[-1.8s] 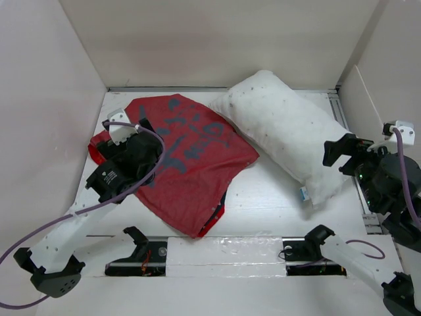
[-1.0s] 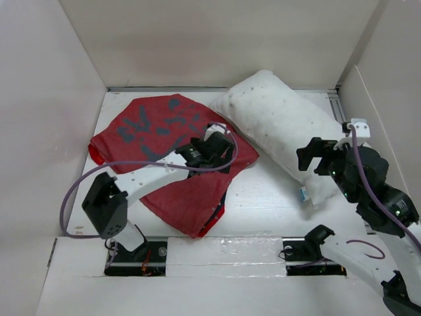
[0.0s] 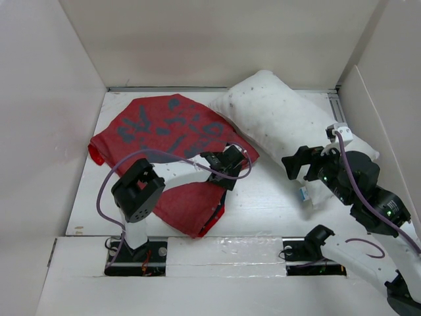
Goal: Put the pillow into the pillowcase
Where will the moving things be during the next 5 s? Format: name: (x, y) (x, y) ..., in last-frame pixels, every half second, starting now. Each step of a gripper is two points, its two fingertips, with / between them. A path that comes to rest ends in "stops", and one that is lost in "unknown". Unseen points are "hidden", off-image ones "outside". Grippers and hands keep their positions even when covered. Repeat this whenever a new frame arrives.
robot's left gripper: (215, 181)/(228, 186) (214, 181)/(229, 188) (216, 185)/(223, 188) (218, 181)/(223, 182) (217, 181)/(225, 184) (217, 183)/(220, 184) (216, 181)/(218, 182) (216, 179)/(219, 180) (215, 178)/(217, 178) (222, 160)/(224, 160) (214, 177)/(227, 181)
robot's right gripper: (283, 156)/(307, 152) (282, 156)/(307, 152) (281, 158)/(305, 153) (282, 158)/(307, 154) (282, 158)/(307, 154) (281, 158)/(305, 154) (279, 158)/(304, 153) (279, 158)/(304, 153) (278, 158)/(302, 153) (269, 159)/(293, 153) (259, 157)/(283, 152)

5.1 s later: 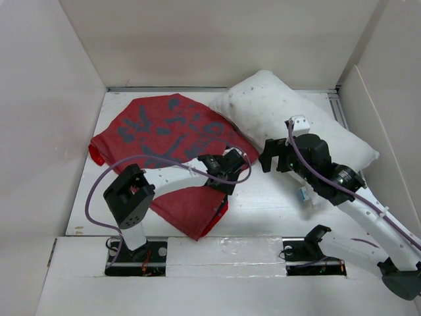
red patterned pillowcase: (178, 156) (178, 156) (178, 156) (178, 156) (178, 156) (178, 156) (177, 155) (176, 152) (175, 148) stops
white pillow: (293, 135) (293, 135) (293, 135) (293, 135) (293, 135) (293, 135) (293, 135) (293, 135) (293, 135) (294, 137) (302, 149)
robot's left gripper: (216, 186)/(227, 191) (222, 190)/(230, 194) (221, 189)/(227, 191) (222, 188)/(226, 190) (222, 187)/(227, 189) (224, 186)/(227, 188) (224, 186)/(226, 186) (222, 156)/(223, 157) (216, 139)/(217, 139) (196, 115)/(198, 115) (202, 120)/(203, 120)
robot's right gripper: (259, 156)/(283, 152) (260, 155)/(283, 151) (259, 156)/(283, 151) (258, 156)/(282, 152) (257, 157)/(280, 152) (257, 158)/(280, 153) (257, 158)/(280, 153) (252, 148)/(275, 146) (256, 122)/(278, 123) (242, 93)/(260, 91) (277, 107)/(277, 107)

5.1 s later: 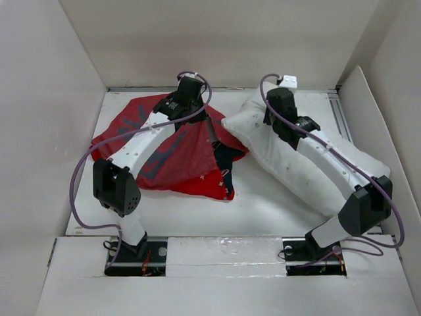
red patterned pillowcase: (173, 146) (171, 145) (168, 144) (164, 144) (161, 147) (158, 150) (158, 150) (158, 151) (155, 161) (154, 181) (154, 172)
white pillow: (304, 153) (302, 164) (293, 175) (278, 178) (271, 179) (265, 180) (263, 181) (262, 184) (256, 193) (251, 200) (257, 198)
robot's left gripper: (204, 116)/(205, 116) (203, 111)/(205, 111) (205, 110)/(206, 110) (205, 111)/(207, 111) (198, 131)/(199, 131) (187, 138)/(188, 138) (182, 137)/(183, 137) (179, 142)/(180, 141) (178, 145)/(179, 144) (179, 135)/(181, 134) (181, 169)/(186, 167)
robot's right gripper: (272, 112)/(272, 112) (263, 129)/(263, 129) (243, 135)/(243, 135) (229, 148)/(229, 148) (203, 179)/(203, 179) (208, 165)/(227, 155) (199, 136)/(211, 127) (207, 151)/(208, 150) (196, 168)/(196, 167) (199, 178)/(200, 178) (210, 167)/(210, 167)

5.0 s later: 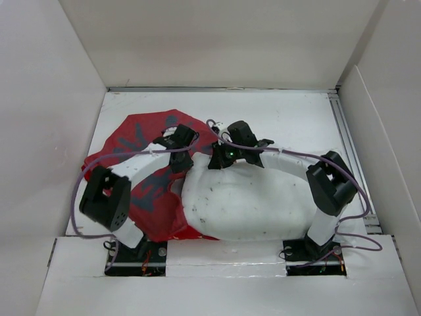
red patterned pillowcase: (154, 171) (160, 156) (168, 135) (164, 132) (163, 135) (160, 136) (159, 136) (159, 135) (158, 135) (159, 136) (159, 139)
white pillow: (257, 198) (264, 188) (271, 174) (268, 172) (261, 172) (258, 174) (258, 174) (258, 174) (258, 175) (257, 178) (253, 181)
robot's left gripper: (182, 170)/(188, 168) (196, 166)/(197, 165) (195, 130)/(196, 129) (191, 106)/(192, 105) (191, 108)/(192, 107) (177, 124)/(192, 118) (170, 137)/(186, 132) (172, 141)/(190, 136) (185, 133)/(187, 133) (187, 114)/(188, 114) (190, 117)/(191, 117)
robot's right gripper: (211, 167)/(211, 166) (220, 158)/(221, 157) (230, 128)/(230, 127) (221, 128)/(222, 127) (208, 134)/(208, 134) (210, 137)/(210, 136) (210, 136)/(211, 136) (210, 137)/(210, 136) (209, 137)/(209, 137) (211, 141)/(211, 140) (194, 147)/(195, 146)

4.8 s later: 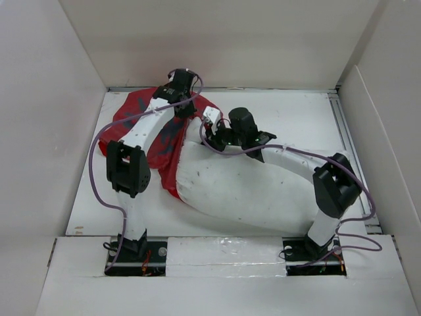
red patterned pillowcase: (160, 137) (158, 141) (155, 139) (157, 134) (160, 129) (162, 128) (161, 127) (160, 126) (156, 126) (152, 123) (152, 122)
white pillow: (257, 180) (249, 181) (248, 181) (252, 177) (259, 170) (262, 167) (264, 169) (266, 171) (268, 170) (265, 164) (264, 165)
robot's left gripper: (189, 115)/(190, 115) (184, 114)/(186, 113) (182, 132)/(183, 131) (184, 126)/(185, 125) (193, 124)/(194, 124) (187, 123)/(211, 117) (174, 146)/(191, 142) (182, 152)/(188, 150) (185, 141)/(186, 141) (182, 142)/(185, 140) (161, 144)/(178, 135)
robot's right gripper: (201, 144)/(201, 143) (187, 151)/(187, 150) (197, 144)/(197, 144) (215, 128)/(216, 128) (230, 110)/(231, 110) (230, 109)/(247, 109) (227, 127)/(248, 124) (207, 150)/(225, 137) (213, 136)/(213, 136) (218, 122)/(218, 122) (215, 125)/(215, 125)

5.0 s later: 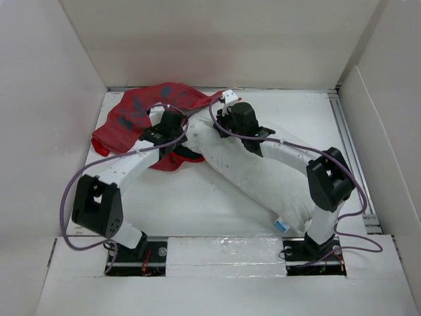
red patterned pillowcase: (152, 122) (152, 122) (152, 122) (153, 120) (159, 121) (164, 122) (175, 124) (174, 131) stops
white pillow: (264, 165) (263, 165) (263, 164) (261, 156) (269, 155) (280, 159) (289, 157) (285, 161) (284, 158) (281, 157) (279, 158)
robot's left gripper: (163, 144)/(178, 137) (164, 136)/(172, 132) (169, 136)/(170, 135) (193, 116)/(195, 116) (214, 130)/(215, 130) (218, 152)/(220, 152) (235, 141)/(237, 141) (217, 147)/(226, 146) (196, 89)/(220, 82) (213, 113)/(232, 113) (220, 111)/(242, 114)
robot's right gripper: (215, 125)/(215, 125) (213, 126)/(213, 126) (212, 127)/(212, 127) (215, 106)/(215, 106) (219, 112)/(219, 112) (226, 123)/(226, 123) (240, 103)/(240, 103) (224, 132)/(232, 132) (243, 119)/(261, 121) (245, 114)/(261, 113) (246, 119)/(246, 119)

